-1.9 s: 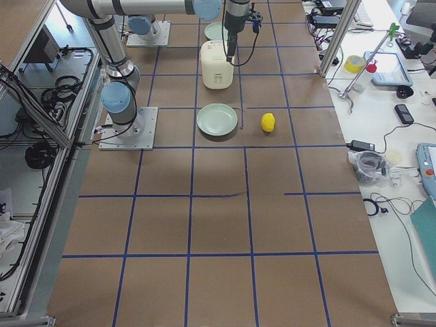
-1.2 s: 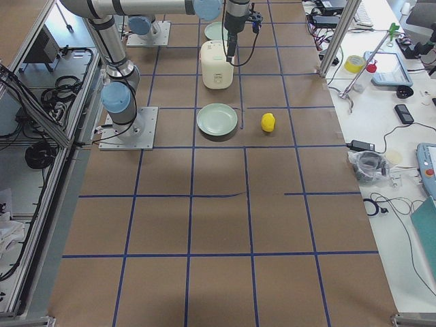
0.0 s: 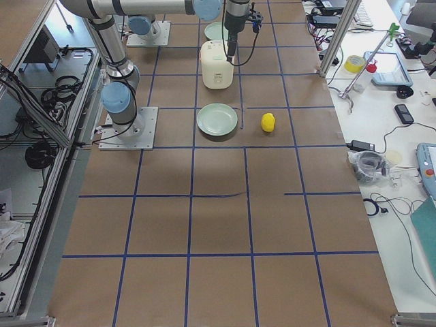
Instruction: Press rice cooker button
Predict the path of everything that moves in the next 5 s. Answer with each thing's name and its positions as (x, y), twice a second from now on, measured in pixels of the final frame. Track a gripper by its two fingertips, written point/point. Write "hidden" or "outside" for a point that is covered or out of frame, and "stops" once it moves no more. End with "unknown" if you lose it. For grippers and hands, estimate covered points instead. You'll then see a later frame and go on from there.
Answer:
black robot gripper: (229, 62)/(229, 60) (229, 62)/(229, 60) (229, 61)/(229, 59) (229, 61)/(229, 59) (229, 61)/(229, 59) (228, 61)/(228, 59) (228, 59)/(228, 57) (226, 51)/(226, 49) (222, 49)/(222, 47) (219, 49)/(219, 47) (218, 52)/(218, 50)

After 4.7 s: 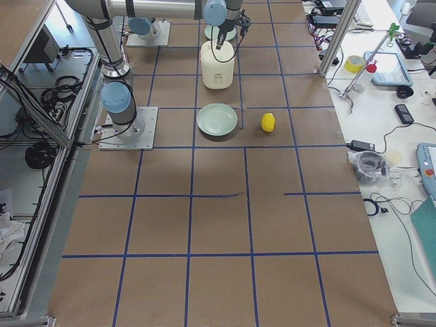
cream rice cooker lid: (217, 53) (217, 53) (217, 53) (217, 53) (217, 53) (217, 53) (217, 52) (217, 47) (217, 42) (217, 27) (217, 27)
black robot gripper: (218, 49)/(218, 47) (218, 53)/(218, 51) (218, 57)/(218, 54) (218, 58)/(218, 56) (218, 58)/(218, 56) (218, 59)/(218, 57) (219, 58)/(219, 55) (222, 51)/(221, 48) (224, 45)/(223, 41) (227, 43)/(226, 39) (230, 51)/(230, 47)

